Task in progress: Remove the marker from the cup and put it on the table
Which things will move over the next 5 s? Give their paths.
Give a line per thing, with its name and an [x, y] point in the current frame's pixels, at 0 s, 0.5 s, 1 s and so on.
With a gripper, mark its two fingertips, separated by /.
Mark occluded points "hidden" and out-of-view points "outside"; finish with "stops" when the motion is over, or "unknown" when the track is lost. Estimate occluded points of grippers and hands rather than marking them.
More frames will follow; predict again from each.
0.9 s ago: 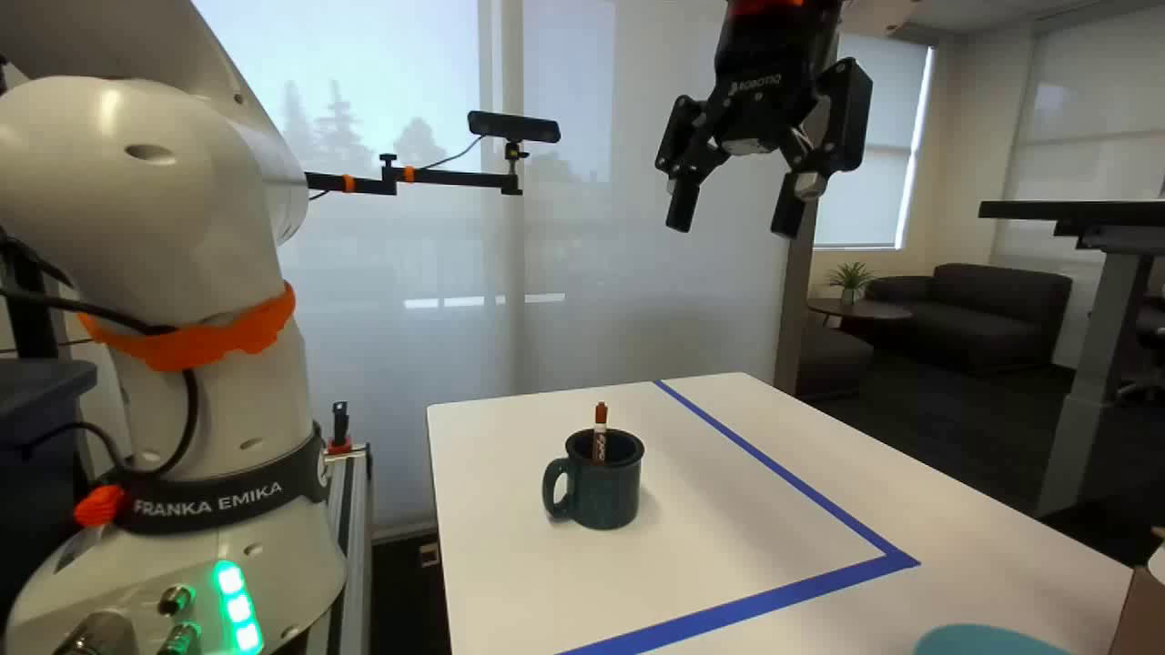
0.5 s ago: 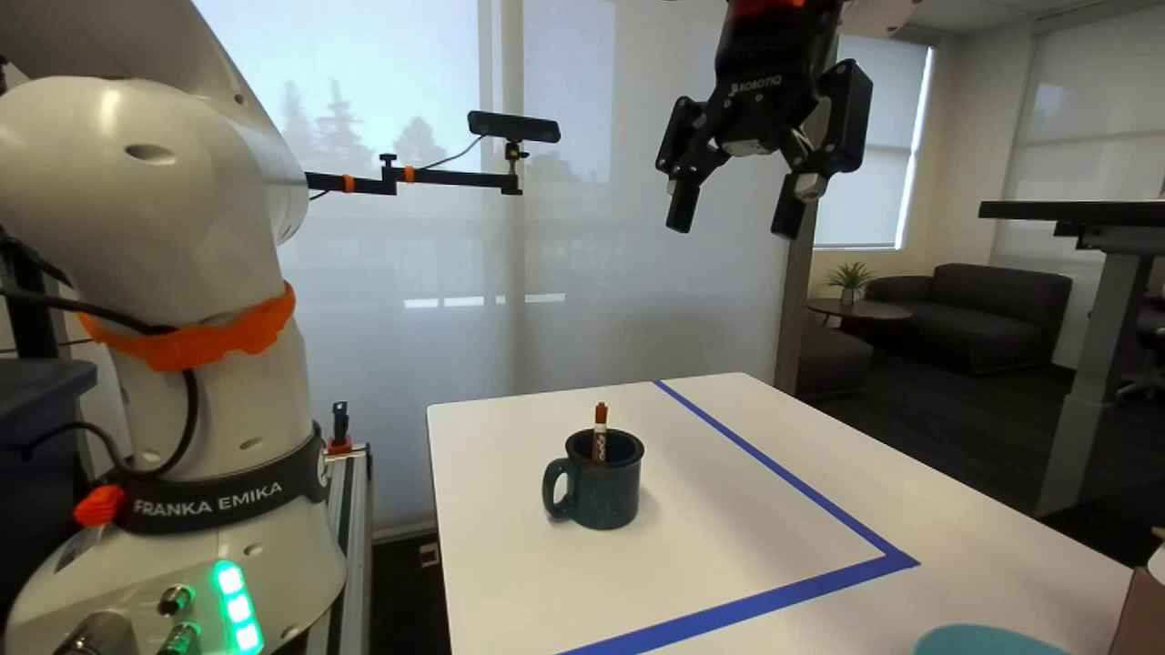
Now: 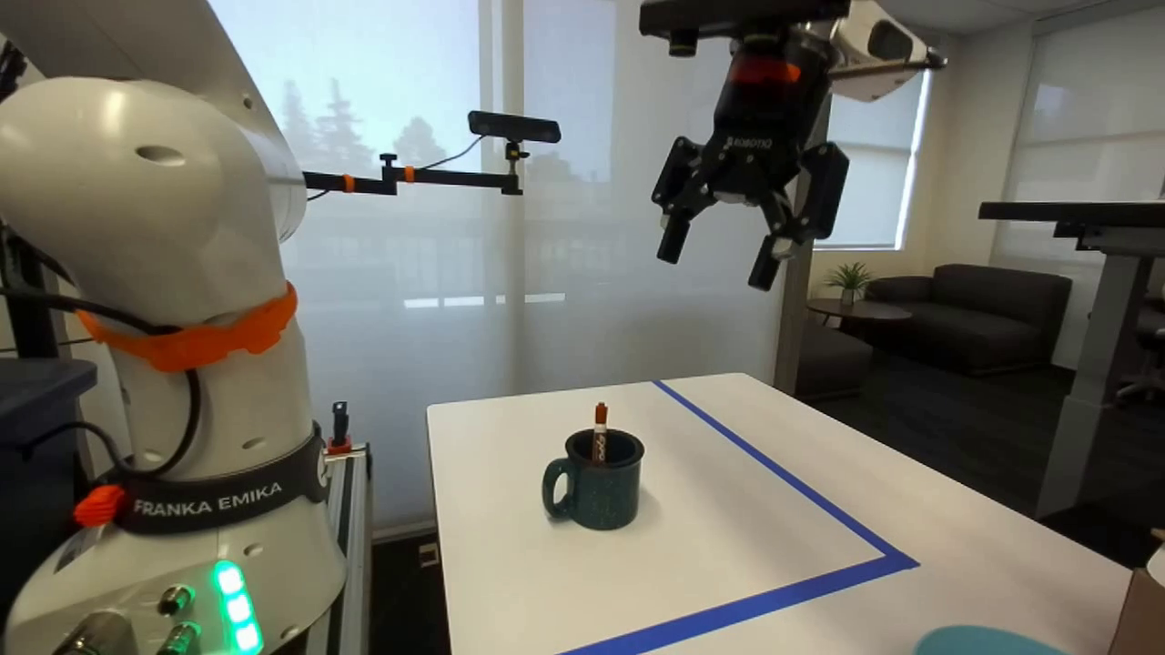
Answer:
brown and white marker: [599, 451] [599, 451] [599, 451] [599, 451] [599, 451] [597, 451] [591, 447] [626, 425] [660, 403] [696, 424] [717, 481]
gripper: [757, 289]/[670, 265] [704, 355]/[638, 318] [663, 385]/[601, 348] [642, 402]/[580, 372] [641, 417]/[580, 394] [619, 425]/[574, 408] [603, 422]/[590, 417] [605, 408]/[592, 403] [652, 362]/[638, 356] [724, 398]/[710, 391] [741, 464]/[727, 455]

